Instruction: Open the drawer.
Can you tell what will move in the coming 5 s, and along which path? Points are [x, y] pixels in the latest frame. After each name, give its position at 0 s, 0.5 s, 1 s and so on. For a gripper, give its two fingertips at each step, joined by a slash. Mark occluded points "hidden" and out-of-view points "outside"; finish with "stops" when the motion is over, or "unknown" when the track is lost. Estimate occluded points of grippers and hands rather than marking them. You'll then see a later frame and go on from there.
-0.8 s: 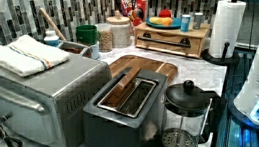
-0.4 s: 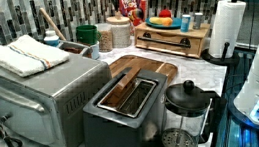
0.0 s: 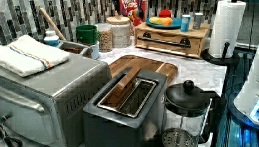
black robot gripper: [119, 15]/[139, 10] [130, 26]/[143, 20] [143, 30]/[151, 23] [153, 33]/[159, 25] [149, 34]/[154, 24] [152, 40]/[157, 30] [155, 44]/[158, 35] [157, 51]/[161, 42] [159, 55]/[163, 47] [154, 54]/[162, 46] [149, 53]/[160, 45]

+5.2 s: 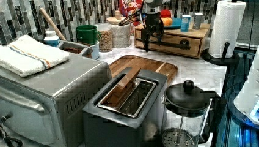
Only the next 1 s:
wooden drawer with black handle: [168, 43] [164, 47] [161, 50]
black robot gripper: [147, 52]/[159, 45] [134, 59]/[146, 52] [123, 66]/[136, 58]

